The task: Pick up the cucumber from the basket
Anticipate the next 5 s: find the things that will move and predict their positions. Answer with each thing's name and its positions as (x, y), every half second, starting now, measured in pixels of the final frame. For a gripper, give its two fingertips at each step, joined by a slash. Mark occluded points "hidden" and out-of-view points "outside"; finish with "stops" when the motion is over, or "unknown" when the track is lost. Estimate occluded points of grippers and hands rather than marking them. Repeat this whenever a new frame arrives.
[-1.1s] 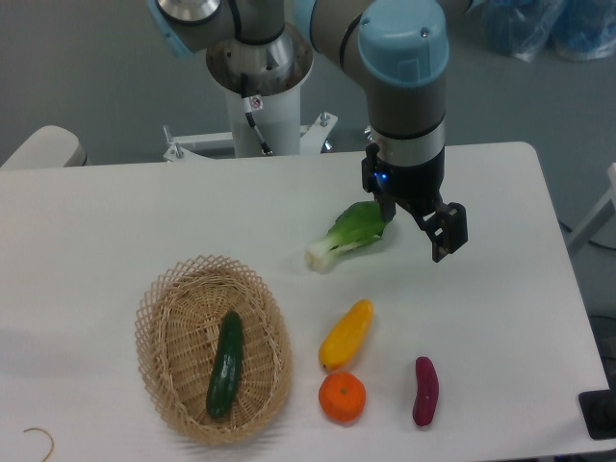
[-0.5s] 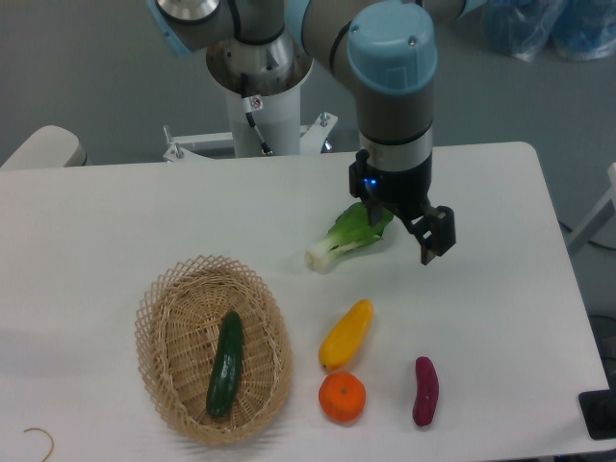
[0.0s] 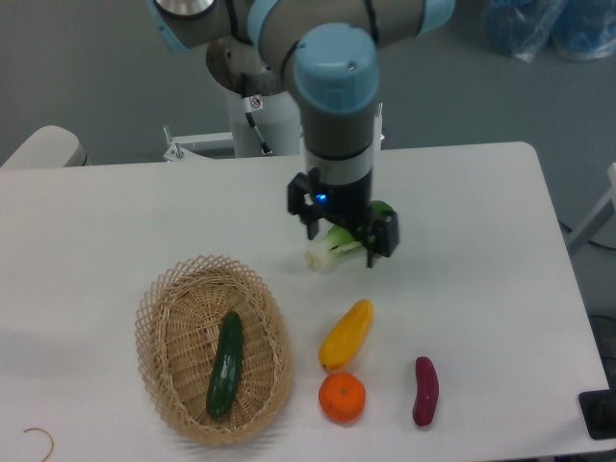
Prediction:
dark green cucumber: (225, 365) (225, 365) (225, 365) (225, 365) (225, 365) (225, 365) (221, 366) (231, 368) (292, 348) (373, 311) (437, 281)
gripper: (367, 262)/(313, 236) (302, 279)/(247, 261) (264, 327)/(211, 315) (250, 349)/(199, 336) (249, 360)/(199, 346) (248, 359)/(203, 346) (233, 360)/(218, 356) (233, 367)/(219, 363) (295, 342)/(281, 337) (413, 298)/(399, 291) (460, 273)/(447, 265)

